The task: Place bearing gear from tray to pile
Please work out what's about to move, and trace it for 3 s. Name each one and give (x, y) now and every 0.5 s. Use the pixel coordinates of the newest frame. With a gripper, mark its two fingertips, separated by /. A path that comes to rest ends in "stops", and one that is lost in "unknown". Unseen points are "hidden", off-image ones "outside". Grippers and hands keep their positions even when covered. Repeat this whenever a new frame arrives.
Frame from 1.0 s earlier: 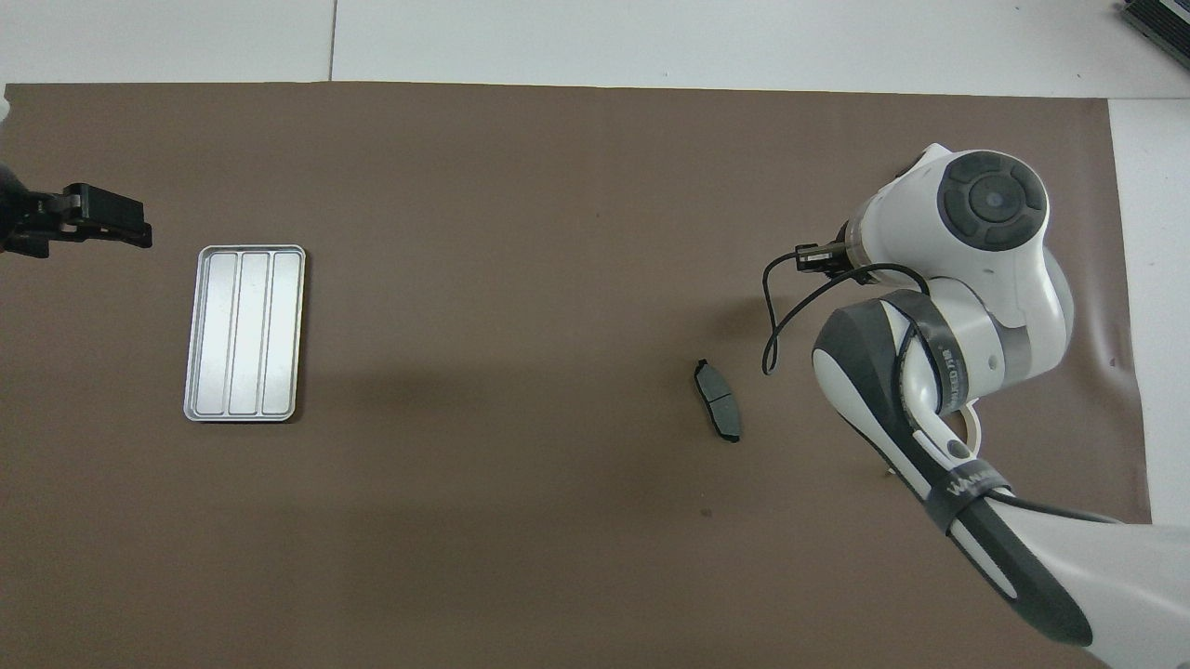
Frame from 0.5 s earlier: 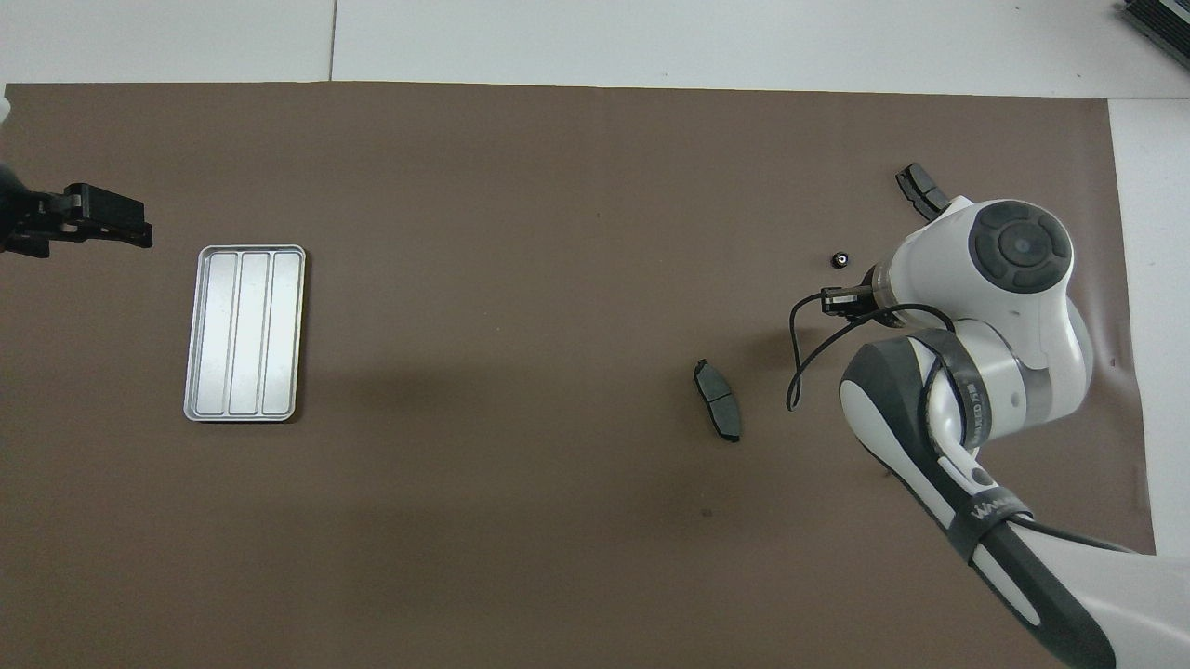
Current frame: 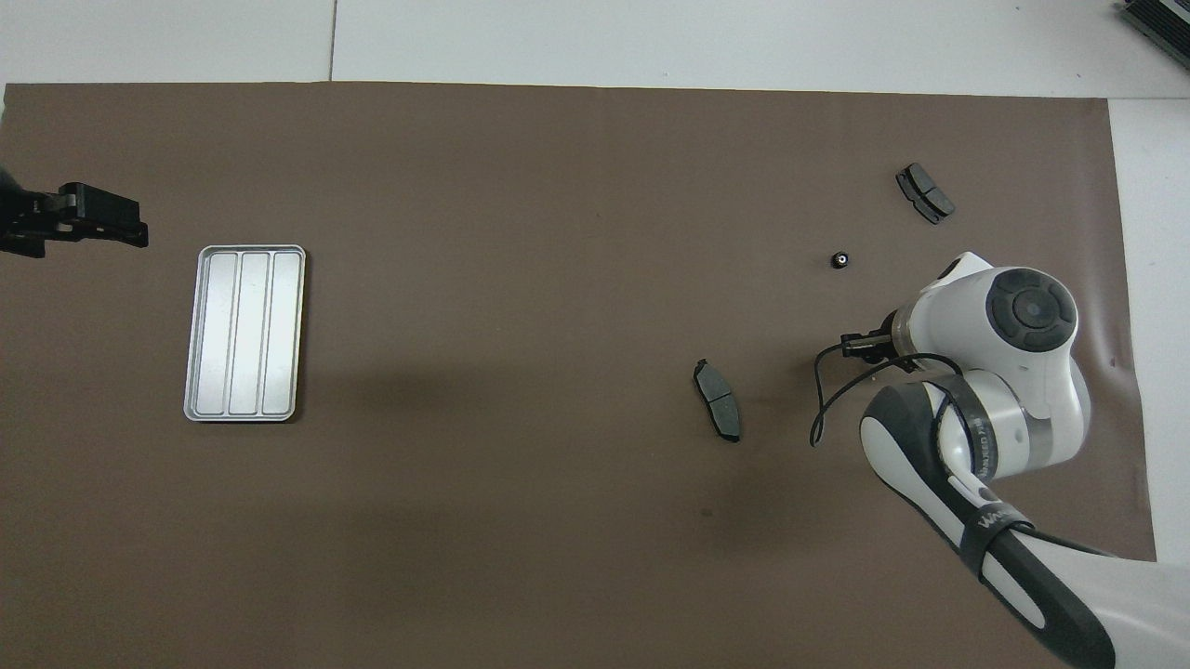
robot's left gripper: (134, 233)/(35, 244) (125, 230)/(30, 247) (128, 230)/(36, 247) (96, 237)/outside (103, 255)/outside (120, 254)/(16, 240) (121, 254)/(19, 241)
robot's right gripper: (885, 345)/(861, 347) (893, 353)/(855, 356) (930, 313)/(857, 316) (1021, 266)/(927, 267) (1074, 282)/(970, 280) (1127, 303)/(1015, 297) (1112, 317)/(1002, 313)

